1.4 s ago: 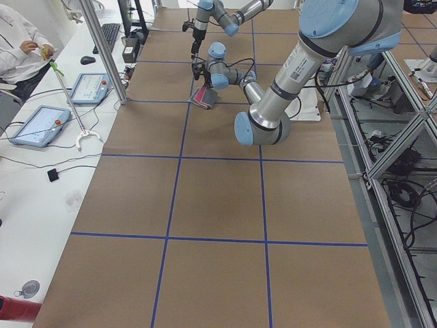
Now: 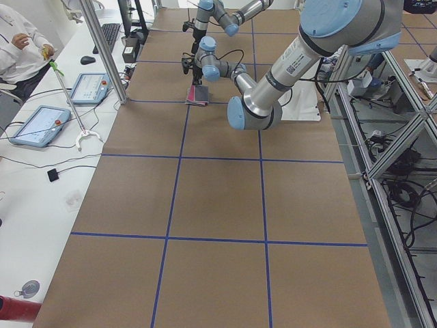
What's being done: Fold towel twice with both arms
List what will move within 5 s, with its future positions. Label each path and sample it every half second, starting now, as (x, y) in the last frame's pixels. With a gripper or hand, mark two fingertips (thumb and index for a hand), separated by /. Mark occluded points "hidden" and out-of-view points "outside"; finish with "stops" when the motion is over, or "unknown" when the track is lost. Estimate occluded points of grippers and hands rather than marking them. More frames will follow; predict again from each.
human hand on the left: (27, 36)/(29, 39) (15, 27)/(18, 30) (4, 17)/(6, 21) (4, 16)/(7, 20) outside outside outside outside outside (32, 39)/(35, 43) (32, 40)/(35, 43)
robot's left gripper: (194, 83)/(194, 83) (191, 84)/(191, 84) (191, 85)/(190, 84) (191, 85)/(188, 77) (192, 84)/(189, 72) (190, 86)/(191, 76) (182, 108)/(187, 97) (174, 148)/(184, 134) (180, 195)/(191, 177) (197, 234)/(204, 211) (204, 243)/(207, 216)
robot's right gripper: (194, 61)/(197, 55) (194, 61)/(197, 55) (194, 61)/(197, 55) (194, 61)/(197, 55) (194, 61)/(198, 55) (194, 55)/(196, 48) (193, 36)/(192, 29) (201, 16)/(198, 10) (212, 8)/(209, 2) (219, 5)/outside (218, 5)/outside

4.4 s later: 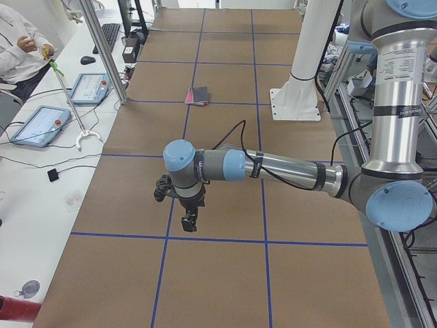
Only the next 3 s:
human hand on the left: (32, 39)/(36, 42) (32, 40)/(35, 43) (31, 40)/(35, 43) (23, 36)/(31, 37) (17, 34)/(26, 32) (19, 36)/(26, 35) (30, 42)/(35, 45)
robot's left gripper: (193, 227)/(201, 205) (204, 242)/(207, 216) (204, 242)/(207, 216) stops

